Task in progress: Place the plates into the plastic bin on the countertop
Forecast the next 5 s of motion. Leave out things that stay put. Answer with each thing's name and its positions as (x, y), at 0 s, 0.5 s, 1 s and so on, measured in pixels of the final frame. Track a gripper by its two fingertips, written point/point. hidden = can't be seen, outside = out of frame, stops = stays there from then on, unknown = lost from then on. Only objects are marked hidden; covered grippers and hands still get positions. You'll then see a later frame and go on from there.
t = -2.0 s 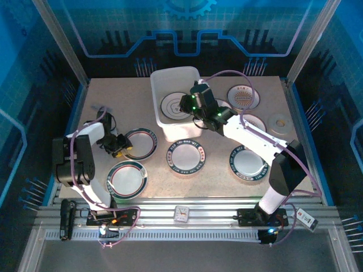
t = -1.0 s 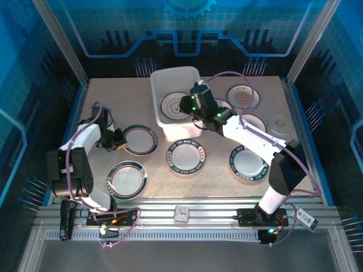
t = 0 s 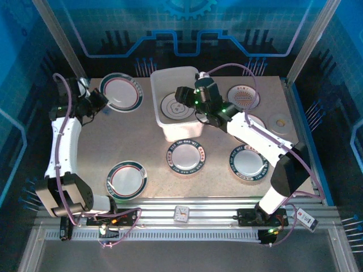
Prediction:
white plate with green and red rim: (121, 92) (143, 81) (158, 74) (161, 74) (164, 75) (174, 76) (181, 86) (181, 94) (180, 97) (179, 95) (177, 96)
robot's left gripper: (106, 100)/(106, 100) (126, 84)/(126, 84) (141, 81)/(141, 81) (145, 80)/(145, 80) (144, 82)/(146, 80) (136, 75)/(146, 71) (123, 83)/(133, 77) (122, 88)/(131, 82) stops
robot's right gripper: (179, 91)/(190, 94) (182, 78)/(189, 81) (181, 78)/(185, 81) (179, 82)/(182, 85) (180, 84)/(180, 84) (187, 84)/(188, 85) (193, 95)/(193, 95) (188, 100)/(188, 101) (187, 102)/(187, 103) (185, 101)/(186, 101) (181, 102)/(182, 103)

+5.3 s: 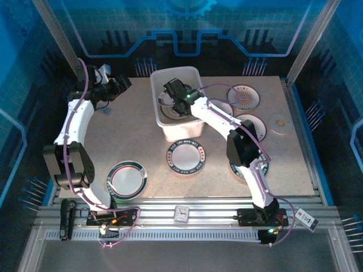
white plate with green and red rim: (175, 96) (176, 99) (176, 103) stops
robot's left gripper: (122, 90)/(130, 83) (122, 90)/(130, 83) (123, 91)/(131, 84) (123, 91)/(131, 84) (126, 91)/(134, 84) (130, 94)/(138, 87) (130, 102)/(139, 95) (132, 123)/(141, 117) (134, 129)/(143, 123) stops
robot's right gripper: (181, 102)/(181, 103) (180, 104)/(181, 104) (181, 109)/(182, 110) (179, 103)/(182, 117) (175, 103)/(182, 120) (175, 95)/(188, 110) (181, 93)/(196, 98) (205, 132)/(214, 133) (205, 150)/(211, 151) (202, 153)/(208, 154) (200, 153)/(203, 153)

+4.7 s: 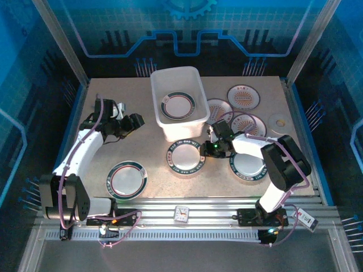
white plate with lettered green rim: (185, 156) (183, 157) (187, 158) (211, 151) (207, 129) (196, 102) (185, 76) (181, 83) (179, 98) (177, 101) (177, 103)
robot's left gripper: (134, 129)/(143, 123) (134, 130)/(144, 123) (135, 126)/(145, 120) (135, 118)/(146, 113) (137, 112)/(148, 106) (141, 107)/(151, 102) (134, 97)/(144, 92) (130, 98)/(140, 92) stops
robot's right gripper: (201, 153)/(206, 154) (200, 153)/(201, 153) (204, 151)/(204, 151) (227, 151)/(228, 151) (260, 129)/(261, 129) (226, 88)/(226, 88) (198, 85)/(198, 86) (189, 94)/(189, 94) (186, 108)/(186, 108) (183, 109)/(183, 110) (183, 111)/(183, 112)

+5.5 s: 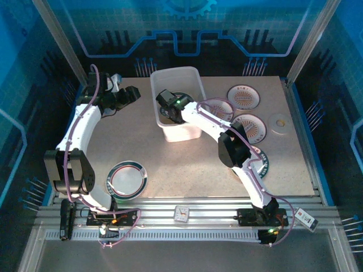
robot's left gripper: (129, 101)/(139, 95) (129, 101)/(139, 95) (130, 102)/(139, 97) (130, 104)/(140, 98) (132, 104)/(142, 98) (129, 110)/(140, 104) (111, 142)/(122, 134) (110, 158)/(119, 148) (102, 149)/(110, 138) (101, 145)/(109, 134) (102, 146)/(110, 134)
robot's right gripper: (183, 115)/(183, 117) (180, 111)/(183, 122) (178, 106)/(183, 124) (176, 99)/(183, 116) (172, 87)/(184, 101) (186, 82)/(194, 85) (169, 118)/(174, 116) (145, 151)/(150, 148) (135, 162)/(140, 159) (139, 170)/(145, 167) (139, 173)/(144, 170)

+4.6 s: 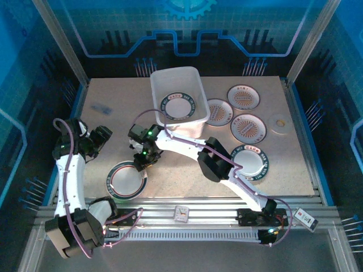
white plate with lettered green rim: (178, 106) (178, 106) (178, 106) (178, 106) (178, 106) (178, 106) (178, 106) (178, 106) (178, 107) (179, 115) (181, 121)
white plate with green and red rim: (126, 180) (126, 181) (124, 183) (129, 175) (124, 151) (149, 114) (179, 92) (191, 86) (189, 87) (188, 92) (186, 101)
translucent white plastic bin: (180, 104) (180, 104) (180, 104) (180, 104) (180, 104) (180, 104) (180, 104) (180, 104) (180, 104) (182, 113) (183, 119)
robot's left gripper: (101, 145)/(110, 134) (103, 146)/(111, 135) (103, 147)/(111, 135) (104, 144)/(112, 133) (100, 127)/(107, 116) (102, 114)/(109, 104) (133, 105)/(142, 97) (150, 101)/(159, 96) (156, 105)/(160, 102) (158, 115)/(160, 113) (160, 126)/(163, 124)
robot's right gripper: (140, 171)/(146, 168) (139, 173)/(143, 170) (139, 173)/(140, 173) (144, 164)/(144, 164) (143, 143)/(143, 143) (170, 116)/(171, 116) (200, 100)/(201, 100) (205, 97)/(206, 98) (200, 97)/(201, 98) (199, 106)/(199, 106) (201, 115)/(201, 115)

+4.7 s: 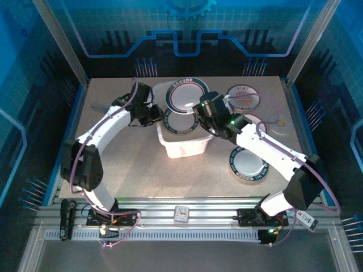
white plate with green and red rim: (187, 96) (185, 104) (184, 112) (183, 116) (182, 119) (181, 121) stops
robot's left gripper: (160, 120)/(163, 119) (157, 126)/(164, 122) (137, 109)/(147, 103) (131, 109)/(142, 103) (131, 110)/(143, 104) (132, 111)/(143, 106) (132, 112)/(144, 107) (133, 113)/(144, 107) (134, 113)/(145, 108) (141, 113)/(153, 109) (154, 118)/(165, 115)
robot's right gripper: (198, 108)/(198, 109) (202, 118)/(202, 119) (194, 123)/(194, 123) (189, 128)/(189, 128) (187, 130)/(187, 130) (185, 130)/(186, 130) (183, 131)/(186, 137) (179, 125)/(186, 141) (176, 114)/(188, 131) (189, 94)/(203, 107) (230, 99)/(239, 110)

